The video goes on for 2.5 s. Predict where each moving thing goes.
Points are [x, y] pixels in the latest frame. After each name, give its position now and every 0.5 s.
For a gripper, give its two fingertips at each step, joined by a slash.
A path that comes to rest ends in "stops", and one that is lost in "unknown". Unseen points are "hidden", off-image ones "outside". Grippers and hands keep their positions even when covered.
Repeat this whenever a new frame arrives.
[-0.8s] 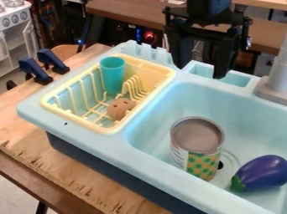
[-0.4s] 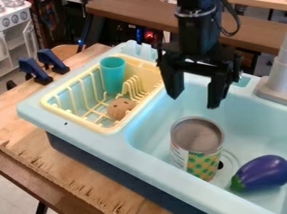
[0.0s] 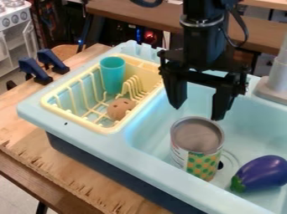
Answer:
pineapple can: [196, 149] [196, 149] [196, 149] [195, 148] [199, 137] [202, 127]
black robot gripper: [177, 108]/[217, 120] [174, 127]/[215, 138] [173, 139]/[215, 151] [180, 135]/[220, 146] [187, 123]/[226, 134] [195, 112]/[232, 122]

